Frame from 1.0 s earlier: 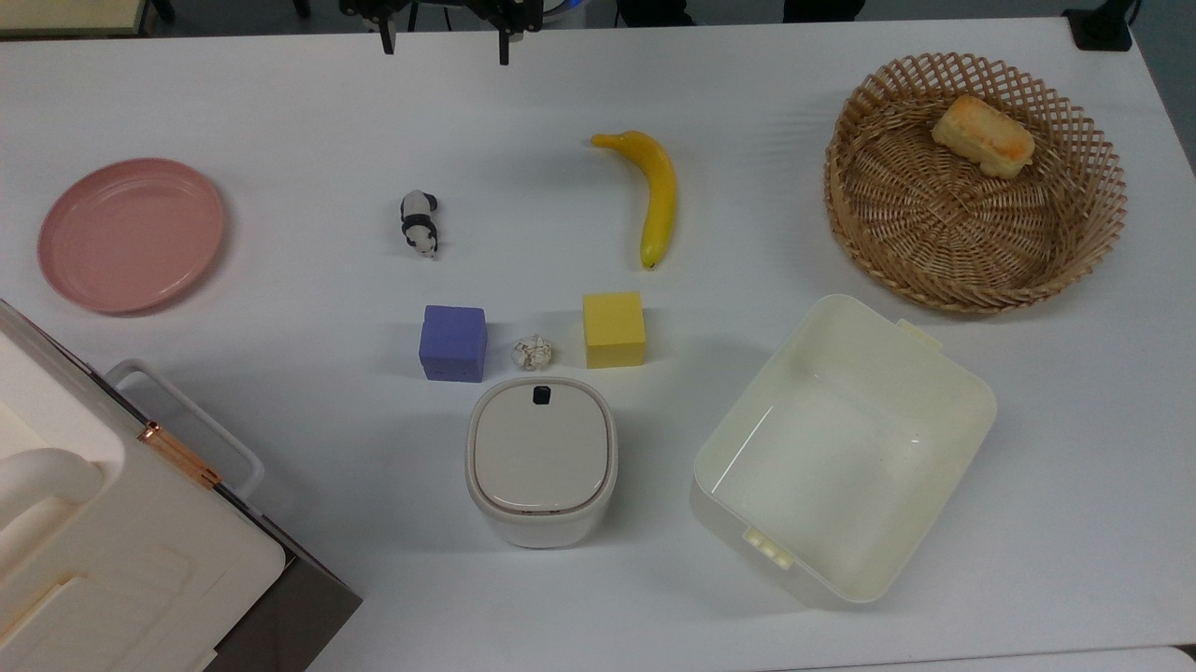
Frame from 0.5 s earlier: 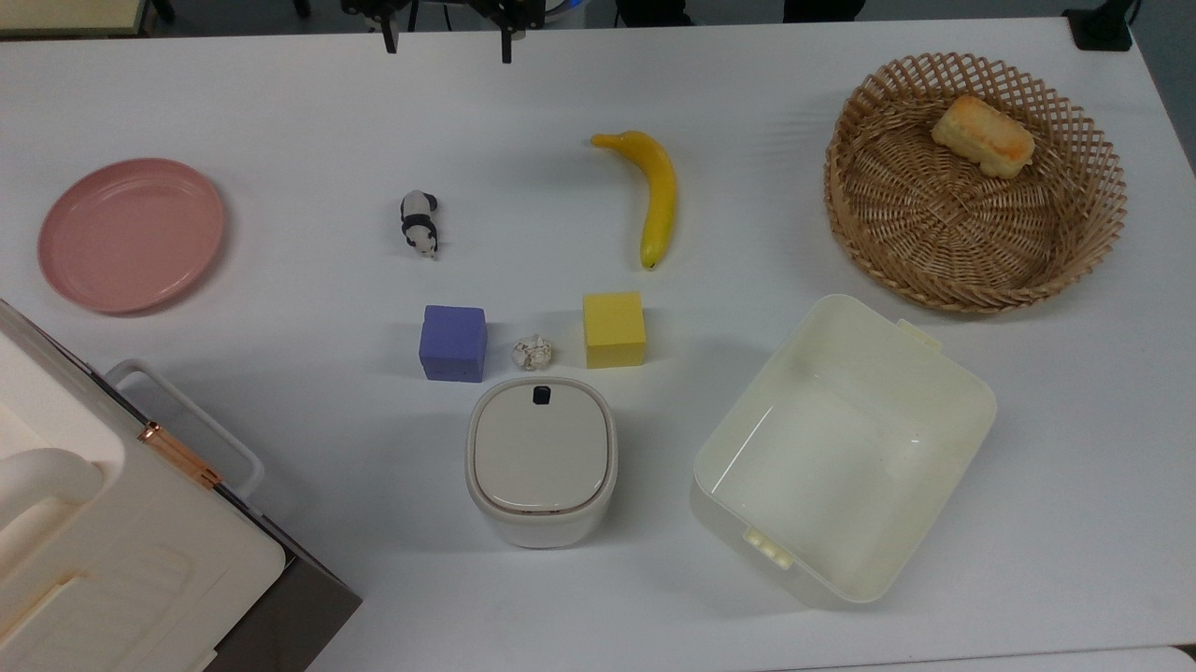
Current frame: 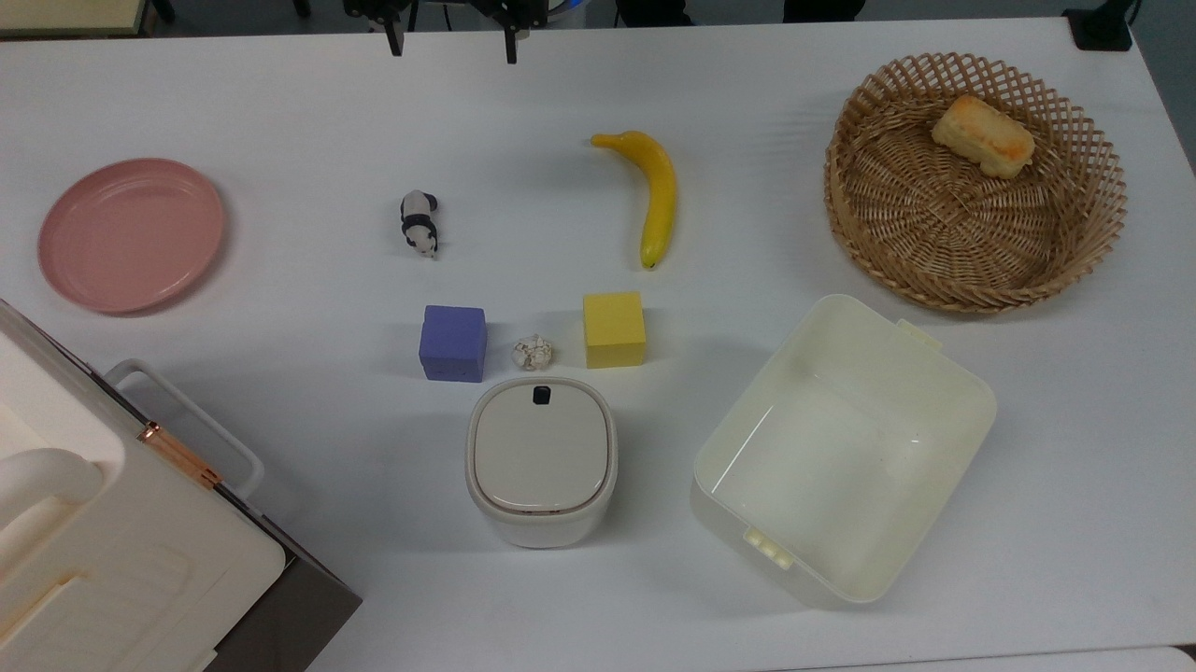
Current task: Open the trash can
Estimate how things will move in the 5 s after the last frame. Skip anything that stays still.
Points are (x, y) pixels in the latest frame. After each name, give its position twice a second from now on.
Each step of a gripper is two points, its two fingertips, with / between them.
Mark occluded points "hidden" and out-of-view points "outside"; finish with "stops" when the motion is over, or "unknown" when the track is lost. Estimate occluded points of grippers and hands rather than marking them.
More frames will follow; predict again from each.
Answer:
gripper: (407, 53)/(510, 59) (403, 58)/(506, 65) (402, 58)/(505, 65) (407, 61)/(501, 67) (441, 73)/(471, 74) (454, 75)/(459, 75) (456, 76)/(457, 76) (459, 153)/(460, 153) (466, 254)/(467, 254) (500, 345)/(501, 345) (528, 383)/(529, 383)

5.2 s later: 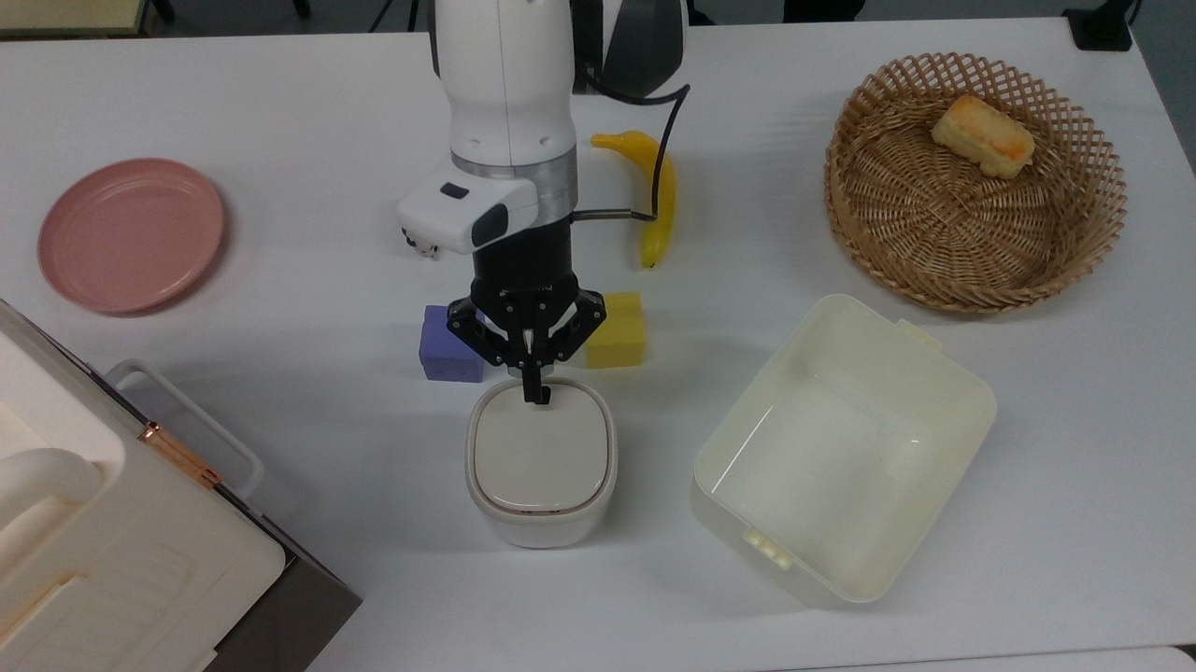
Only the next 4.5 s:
gripper: (532, 397)/(533, 397) (539, 410)/(540, 410) (539, 411)/(540, 411) (538, 369)/(539, 368) (527, 259)/(528, 259) (495, 140)/(496, 140) (461, 85)/(464, 85) (458, 74)/(468, 74) (429, 72)/(493, 72) (404, 63)/(510, 63)

